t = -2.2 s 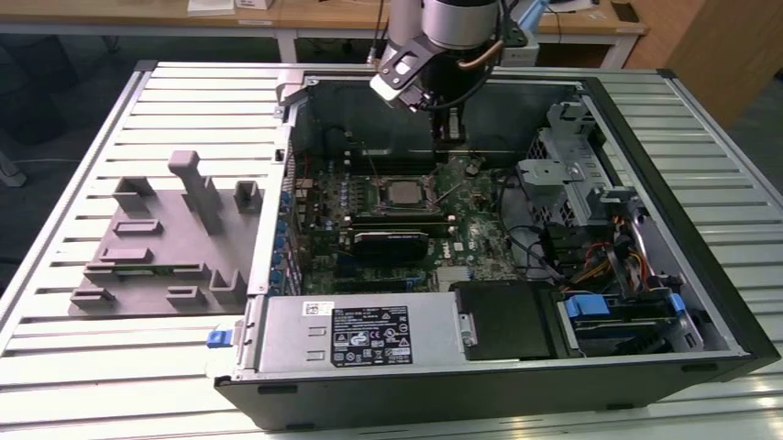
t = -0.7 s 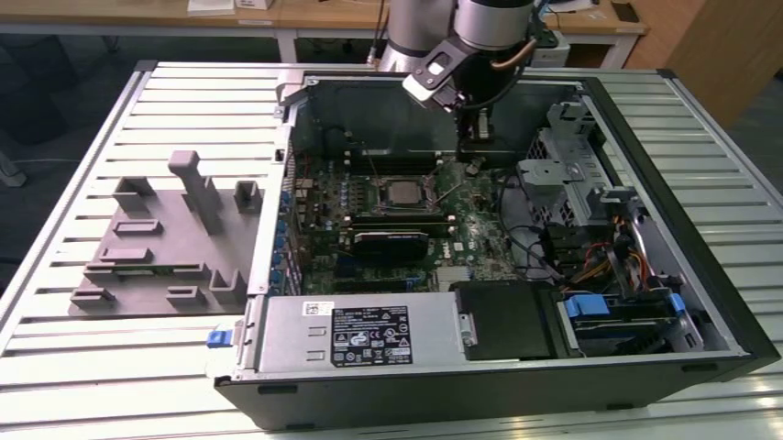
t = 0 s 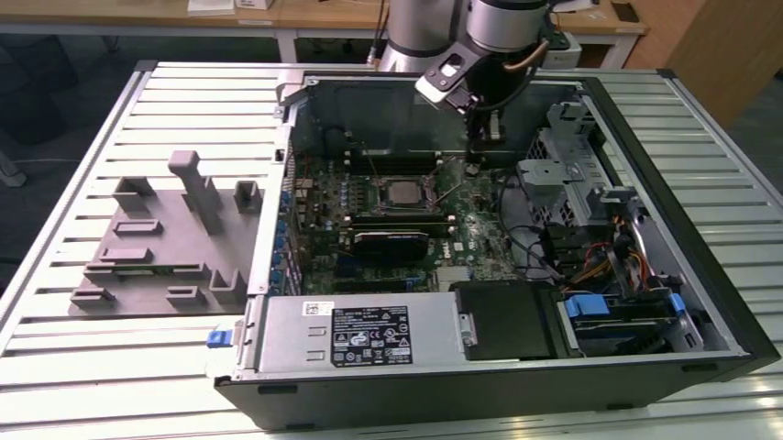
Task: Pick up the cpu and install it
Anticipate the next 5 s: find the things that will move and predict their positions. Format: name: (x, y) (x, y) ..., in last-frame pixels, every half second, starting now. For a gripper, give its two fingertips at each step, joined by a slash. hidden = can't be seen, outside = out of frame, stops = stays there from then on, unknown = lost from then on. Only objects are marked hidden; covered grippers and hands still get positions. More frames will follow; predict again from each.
metal CPU socket load plate: (445, 181) (445, 181) (445, 181) (445, 181) (445, 181) (441, 179) (435, 178) (428, 177) (423, 178) stops
gripper: (473, 161)/(472, 161) (473, 165)/(473, 165) (472, 170)/(472, 170) (472, 172)/(472, 172) (470, 172)/(470, 172) (462, 172)/(462, 171) (452, 172)/(452, 171) (441, 171)/(441, 171) (432, 171)/(432, 171) (430, 171)/(430, 171) (424, 172)/(424, 172)

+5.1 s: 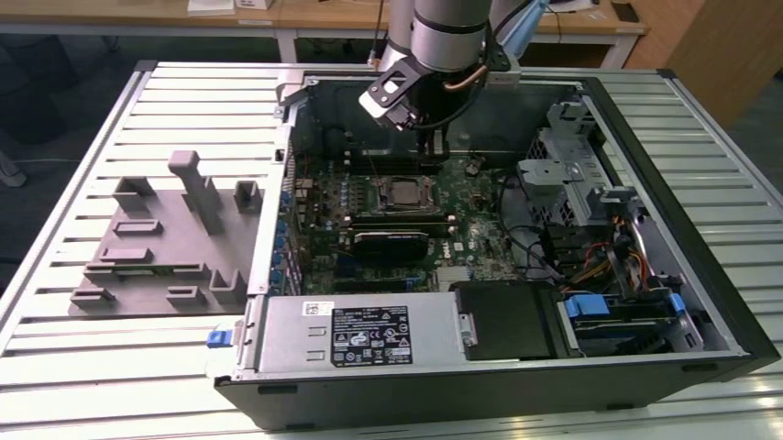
gripper: (424, 173)/(424, 172) (424, 173)/(424, 172) (422, 174)/(422, 174) (416, 176)/(416, 176) (411, 179)/(411, 179) stops

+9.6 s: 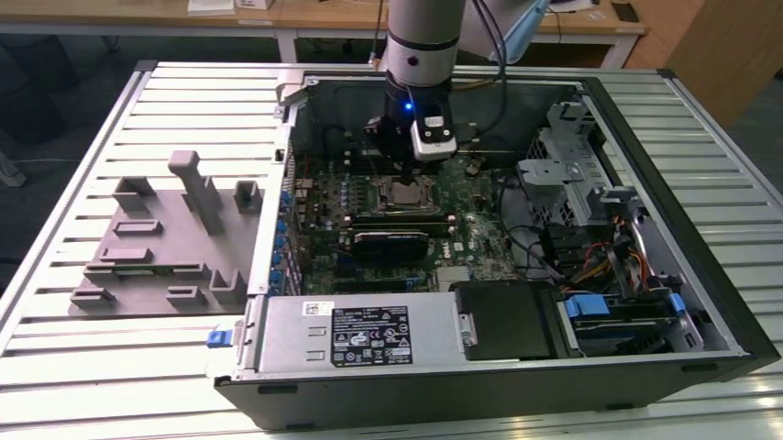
gripper: (407, 181)/(407, 181) (407, 182)/(407, 181) (407, 182)/(407, 182) (407, 182)/(407, 182) (408, 183)/(408, 183) (408, 185)/(408, 185) (403, 186)/(402, 186) (396, 187)/(396, 187) (392, 189)/(391, 189) (389, 191)/(388, 191) (386, 192)/(386, 192)

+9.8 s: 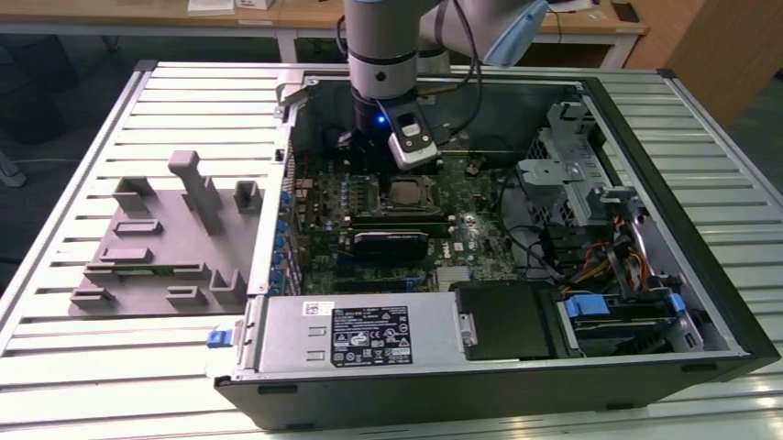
gripper: (385, 190)/(385, 190) (386, 185)/(385, 185) (386, 183)/(385, 183) (391, 183)/(390, 183) (401, 183)/(401, 183) (410, 183)/(409, 183) stops

